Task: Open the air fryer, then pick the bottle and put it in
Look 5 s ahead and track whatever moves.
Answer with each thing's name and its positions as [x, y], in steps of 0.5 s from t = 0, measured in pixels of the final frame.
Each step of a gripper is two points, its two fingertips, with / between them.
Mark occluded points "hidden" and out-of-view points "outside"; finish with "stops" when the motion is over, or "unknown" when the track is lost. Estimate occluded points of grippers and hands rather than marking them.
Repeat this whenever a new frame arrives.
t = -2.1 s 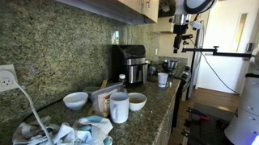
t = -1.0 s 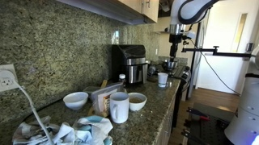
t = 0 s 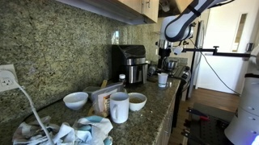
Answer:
gripper: [163, 69]/[160, 73] [162, 73]/[158, 77] [155, 77]/[151, 82] [149, 77]/[144, 81] [150, 72]/[144, 76] [146, 71]/[140, 75] [146, 72]/[140, 75] [145, 72]/[139, 76] [144, 73]/[139, 76] stops

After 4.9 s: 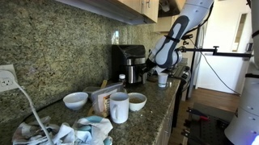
black and steel air fryer basket: [133, 73] [134, 74] [135, 74] [136, 75] [138, 76] [139, 78] [139, 79] [139, 81] stops
gripper: [143, 74]/[141, 76] [145, 74]/[142, 75] [146, 74]/[143, 76] [147, 80]/[144, 81] [150, 81]/[148, 82] [151, 81]/[149, 83] [155, 87]/[152, 90] [156, 89]/[152, 93] [155, 88]/[151, 92] stops

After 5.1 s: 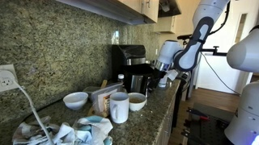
gripper: [154, 88]/[150, 92] [154, 87]/[150, 92] [155, 82]/[151, 87] [153, 76]/[148, 80] [153, 77]/[148, 81] [156, 77]/[152, 81] [157, 67]/[152, 71] [152, 54]/[146, 57] [142, 57]/[136, 59] [130, 64]/[125, 66] [127, 66]/[122, 68]

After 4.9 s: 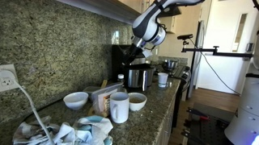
gripper: [128, 65]/[122, 68] [125, 67]/[120, 70] [124, 68]/[118, 70] [123, 69]/[118, 70] [122, 68]/[117, 70] [121, 68]/[116, 70] [119, 71]/[114, 73] [116, 74]/[111, 77] [114, 71]/[109, 75] [115, 72]/[109, 76] [118, 72]/[113, 76]

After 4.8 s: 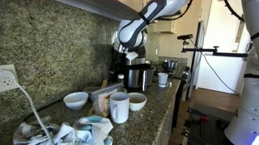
brown bottle with white cap: [121, 84] [121, 84] [121, 84] [121, 84] [121, 84] [121, 84] [121, 84] [121, 84] [121, 84] [118, 80] [117, 76]
gripper: [117, 72]/[112, 76] [120, 72]/[115, 76] [122, 74]/[117, 78] [122, 74]/[117, 78] [122, 74]/[117, 78] [122, 74]/[117, 79] [121, 75]/[118, 78] [121, 76]/[118, 78] [120, 76]/[118, 78] [118, 71]/[115, 73] [119, 67]/[116, 68]

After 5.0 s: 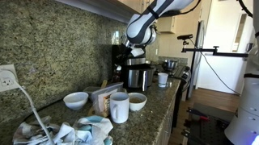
brown bottle with white cap: [117, 76] [118, 71] [119, 65] [120, 62] [121, 59] [124, 58] [129, 59] [135, 61] [137, 65] [139, 69] [139, 72]
gripper: [119, 67]/[116, 68] [120, 61]/[117, 63] [122, 55]/[119, 56] [123, 52]/[119, 53] [123, 49]/[119, 49] [129, 48]/[125, 49] [133, 49]/[129, 49] [139, 51]/[135, 52] [141, 54]/[137, 55] [143, 59]/[139, 60] [143, 62]/[139, 63]

